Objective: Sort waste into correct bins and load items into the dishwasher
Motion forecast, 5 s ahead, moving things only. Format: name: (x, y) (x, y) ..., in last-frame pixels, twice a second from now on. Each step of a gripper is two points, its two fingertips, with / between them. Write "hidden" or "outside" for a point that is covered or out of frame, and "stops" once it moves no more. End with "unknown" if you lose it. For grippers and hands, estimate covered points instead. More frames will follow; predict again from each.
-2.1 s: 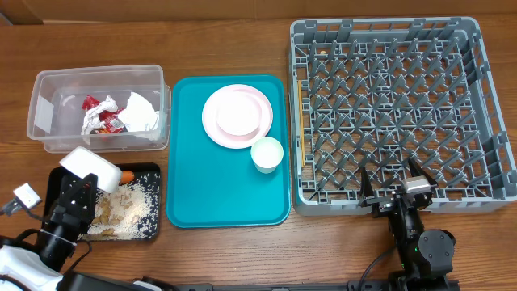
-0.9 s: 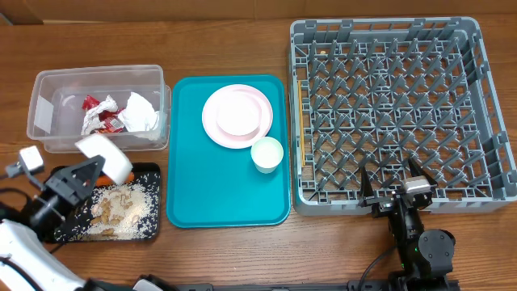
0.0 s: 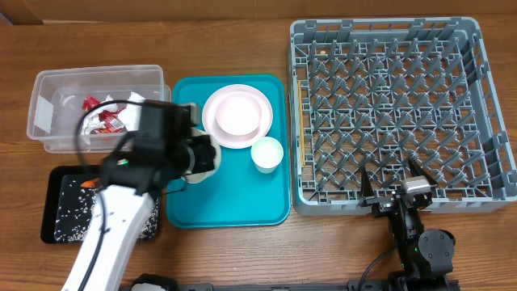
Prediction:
white bowl: (198, 158) (222, 167) stops
white cup: (267, 154) (267, 154) (267, 154) (267, 154) (269, 150) (274, 144) (266, 105) (265, 91) (259, 81) (262, 83) (265, 86)
robot's left gripper: (213, 152)/(213, 152) (224, 167)/(238, 165) (220, 158)/(248, 154) (233, 148)/(259, 145) (251, 155)/(260, 155) (258, 142)/(258, 142) (238, 104)/(239, 104) (246, 90)/(246, 90) (241, 80)/(241, 80) (247, 82)/(247, 82) (247, 85)/(247, 85)
robot's right gripper: (363, 168)/(407, 159) (363, 168)/(407, 159) (363, 168)/(407, 159) (363, 168)/(407, 159) (363, 168)/(407, 159) (363, 168)/(407, 159) (363, 168)/(407, 159) (363, 168)/(407, 159) (363, 168)/(407, 159) (363, 167)/(405, 160) (352, 176)/(390, 159)

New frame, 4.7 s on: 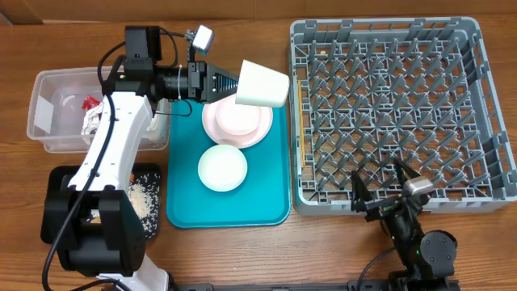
white cup: (263, 84) (267, 88) (275, 93) (288, 101) (288, 101) (291, 103) (290, 103) (289, 103) (289, 103) (287, 101) (301, 93)
robot's left gripper: (247, 83)/(247, 83) (247, 85)/(247, 85) (263, 93)/(263, 93) (273, 97)/(273, 97) stops
robot's right gripper: (354, 171)/(393, 159) (361, 178)/(401, 155) (340, 169)/(369, 135) (318, 157)/(332, 124) (307, 138)/(308, 107) (306, 130)/(309, 97) (298, 131)/(299, 100) (297, 126)/(299, 98) (297, 125)/(299, 97) (294, 122)/(297, 98) (290, 123)/(292, 100)

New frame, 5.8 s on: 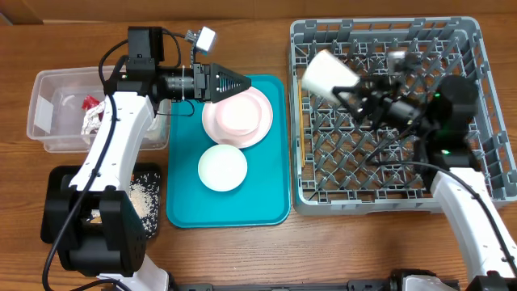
white cup: (330, 77) (381, 66) (406, 70) (381, 76) (365, 80) (350, 83) (341, 86) (342, 86) (344, 92) (344, 96) (339, 98)
robot's left gripper: (248, 85)/(250, 82) (237, 86)/(251, 79) (215, 88)/(241, 79) (199, 88)/(229, 79) stops
robot's right gripper: (334, 90)/(343, 81) (381, 73)/(398, 76) (401, 76)/(427, 83) (376, 80)/(400, 85) (367, 75)/(391, 79) (347, 84)/(371, 86) (330, 91)/(354, 91) (335, 89)/(359, 89) (337, 96)/(361, 96) (338, 101)/(362, 101) (336, 101)/(365, 101)

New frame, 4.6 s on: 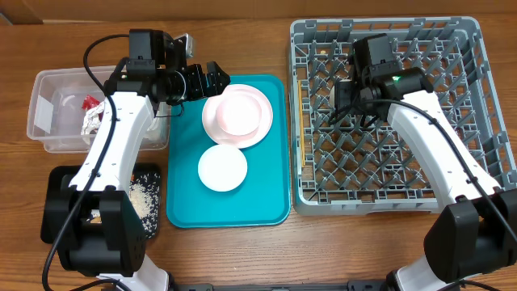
robot's right gripper: (338, 101)/(362, 101) (334, 101)/(366, 101) (336, 100)/(363, 99) (338, 102)/(352, 102) (325, 97)/(339, 97) (314, 96)/(338, 96) (308, 96)/(334, 96) (304, 96)/(330, 96) (304, 95)/(330, 95) (311, 87)/(339, 86) (279, 112)/(308, 107)

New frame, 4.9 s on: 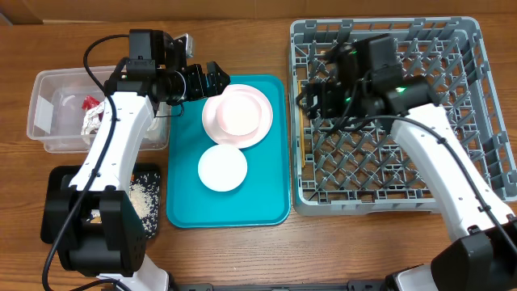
white bowl: (223, 168) (223, 168) (223, 168) (223, 168) (224, 168) (225, 168) (225, 159) (272, 131) (279, 132) (285, 134) (290, 135)
robot's left gripper: (198, 88)/(228, 79) (198, 88)/(228, 79) (200, 99)/(230, 89) (188, 154)/(223, 139) (190, 168)/(212, 162) (199, 179)/(209, 176) (202, 166)/(202, 166) (246, 133)/(246, 133) (252, 133)/(252, 133) (259, 136)/(259, 136) (265, 138)/(265, 138)
robot's right gripper: (296, 103)/(325, 100) (236, 141)/(265, 128) (238, 162)/(267, 152) (283, 143)/(316, 139) (305, 145)/(343, 142) (306, 145)/(344, 141) (306, 144)/(344, 140) (306, 143)/(344, 139) (310, 136)/(327, 134) (308, 131)/(325, 129) (313, 129)/(318, 129)

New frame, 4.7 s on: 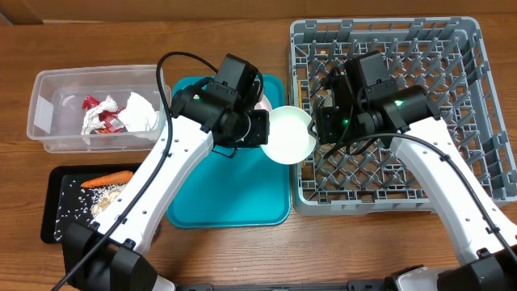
white bowl: (288, 135) (292, 135) (293, 130) (302, 116) (335, 81) (382, 48) (413, 42) (411, 48) (405, 44) (406, 40) (402, 44)
robot's left gripper: (262, 137)/(262, 137) (265, 138)/(265, 138) (265, 139)/(274, 138) (269, 117)/(291, 118) (267, 92)/(305, 99) (262, 90)/(301, 97) stops
robot's right gripper: (310, 131)/(324, 129) (313, 129)/(317, 129) (316, 128)/(316, 128) (321, 119)/(322, 119) (359, 76)/(359, 76) (438, 23)/(438, 23) (429, 25)/(429, 25) (404, 35)/(404, 35) (417, 26)/(417, 26) (414, 31)/(414, 31) (412, 32)/(412, 32)

